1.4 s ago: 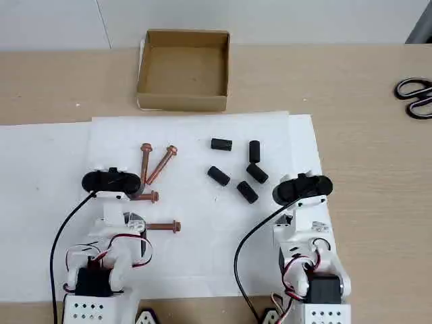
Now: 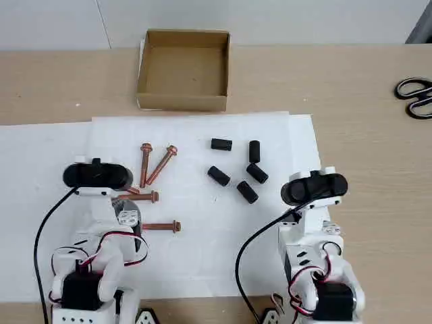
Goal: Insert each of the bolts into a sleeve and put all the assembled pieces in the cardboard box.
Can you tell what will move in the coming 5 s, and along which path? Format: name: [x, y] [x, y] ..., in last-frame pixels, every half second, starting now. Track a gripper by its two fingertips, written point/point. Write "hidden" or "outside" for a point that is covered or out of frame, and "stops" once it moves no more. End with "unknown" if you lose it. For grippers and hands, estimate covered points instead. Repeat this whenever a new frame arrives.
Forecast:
black sleeve: [248, 192] [248, 192] [248, 192] [248, 192] [248, 192] [248, 192] [248, 191] [248, 191] [249, 191] [251, 188] [254, 183]
left gripper: [117, 200]/[124, 200] [107, 190]/[114, 190] [108, 186]/[115, 187] [116, 183]/[123, 185] [119, 182]/[126, 183] stops
right gripper: [292, 200]/[298, 199] [300, 197]/[306, 196] [296, 196]/[303, 194] [264, 198]/[276, 190] [248, 193]/[264, 183] [242, 192]/[257, 181] [240, 193]/[254, 183] [241, 193]/[254, 183] [242, 194]/[254, 184] [244, 190]/[256, 182] [247, 185]/[259, 177]

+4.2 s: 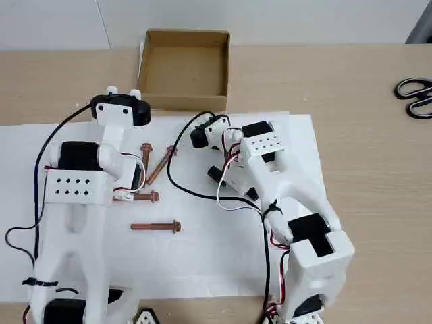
black sleeve: [249, 190] [252, 186] [255, 182] [320, 194] [333, 218] [333, 226] [332, 230] [331, 232] [331, 232] [331, 232] [311, 210]
copper bolt: [144, 164] [144, 164] [144, 164] [144, 164] [144, 164] [144, 164] [144, 164] [145, 164] [145, 161] [146, 157] [140, 136]
left gripper: [121, 184]/[128, 186] [121, 184]/[128, 185] [121, 183]/[128, 184] [120, 172]/[128, 173] [126, 161]/[140, 163] [129, 160]/[147, 162] [133, 161]/[151, 163] [136, 161]/[155, 163] [140, 159]/[155, 161] [142, 151]/[151, 153] [137, 128]/[146, 129]
right gripper: [242, 194]/[254, 184] [245, 188]/[257, 180] [248, 183]/[260, 176] [312, 190]/[326, 189] [326, 212]/[341, 214] [325, 219]/[340, 222] [324, 223]/[339, 225] [323, 225]/[338, 227] [323, 225]/[338, 227] [323, 225]/[338, 227] [304, 208]/[319, 206]

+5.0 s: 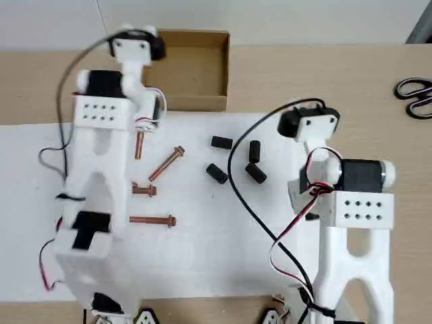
black sleeve: [311, 210] hidden [238, 195] hidden hidden hidden hidden hidden hidden hidden hidden
copper bolt: [140, 136] [131, 126] [144, 130] [163, 147] [174, 163] [178, 159] [180, 163] [182, 163] [183, 163] [185, 168] [188, 177]
left gripper: [137, 128]/[146, 129] [125, 122]/[134, 118] [133, 113]/[144, 109] [155, 138]/[168, 134] [165, 153]/[180, 149] [168, 150]/[184, 146] [170, 155]/[185, 150] [172, 154]/[186, 150] [173, 154]/[188, 150] [176, 160]/[189, 157] [178, 169]/[191, 168]
right gripper: [304, 208]/[319, 206] [273, 190]/[288, 185] [227, 194]/[244, 188] [212, 202]/[229, 192] [205, 199]/[221, 190] [192, 194]/[209, 184] [186, 205]/[202, 195] [187, 204]/[203, 193] [188, 202]/[204, 192] stops

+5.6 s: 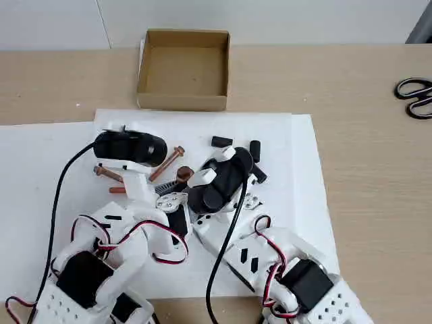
black sleeve: hidden hidden hidden hidden hidden hidden [207, 177] [216, 103] [203, 49] [193, 51] [199, 62]
copper bolt: [191, 187] [202, 187] [209, 187] hidden hidden hidden [207, 174] [215, 101] [202, 47] [193, 49] [198, 60]
left gripper: [181, 181]/[193, 180] [181, 178]/[204, 188] [181, 173]/[211, 190] [182, 166]/[210, 183] [183, 159]/[210, 176] [173, 158]/[191, 169] [158, 163]/[164, 165] [148, 172]/[154, 174] [146, 176]/[153, 178] stops
right gripper: [191, 200]/[207, 190] [198, 198]/[214, 187] [201, 196]/[217, 186] [198, 196]/[214, 186] [195, 196]/[212, 186] [194, 194]/[211, 184] [196, 175]/[215, 167] [205, 103]/[222, 98] [195, 50]/[210, 45] [186, 52]/[201, 47] [190, 62]/[209, 56]

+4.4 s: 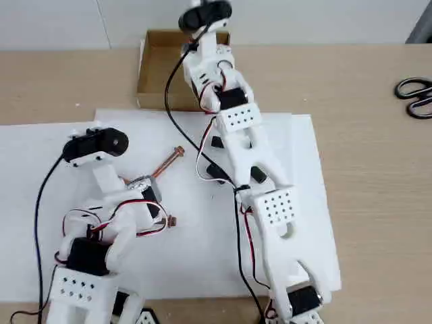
black sleeve: [192, 49] [198, 60] [201, 66] hidden hidden [207, 82] stops
copper bolt: [192, 47] [197, 58] [200, 64] hidden hidden [208, 80] stops
left gripper: [146, 177]/[153, 179] [146, 177]/[153, 179] [147, 179]/[153, 181] [142, 184]/[148, 185] [129, 191]/[135, 191] [115, 199]/[121, 197] [113, 200]/[119, 198] stops
right gripper: [185, 50]/[200, 45] [189, 60]/[207, 55] [192, 63]/[213, 57] [199, 68]/[221, 62] [215, 96]/[235, 90] [230, 123]/[248, 118] [238, 166]/[256, 159] [224, 177]/[242, 168] [215, 179]/[232, 168] [211, 180]/[228, 168] [209, 180]/[225, 169]

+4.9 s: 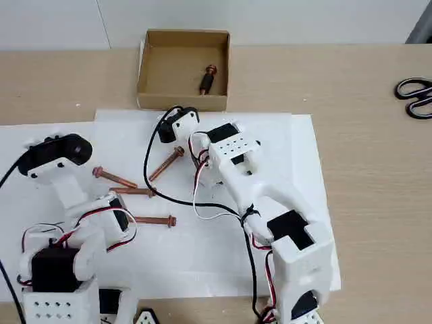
black sleeve: [217, 173] [217, 173] [215, 176] [234, 164] hidden hidden hidden hidden hidden hidden hidden
left gripper: [112, 201]/[118, 199] [112, 201]/[118, 199] [112, 201]/[118, 199] [112, 201]/[118, 199] [109, 194]/[116, 193] [117, 187]/[124, 187] [142, 182]/[149, 184] [142, 168]/[153, 173] [142, 154]/[157, 161] [151, 151]/[167, 160] [161, 153]/[176, 162]
right gripper: [209, 180]/[225, 169] [210, 178]/[223, 168] [207, 179]/[219, 169] [225, 166]/[239, 159] [264, 181]/[279, 178] [293, 198]/[308, 198] [302, 205]/[317, 206] stops

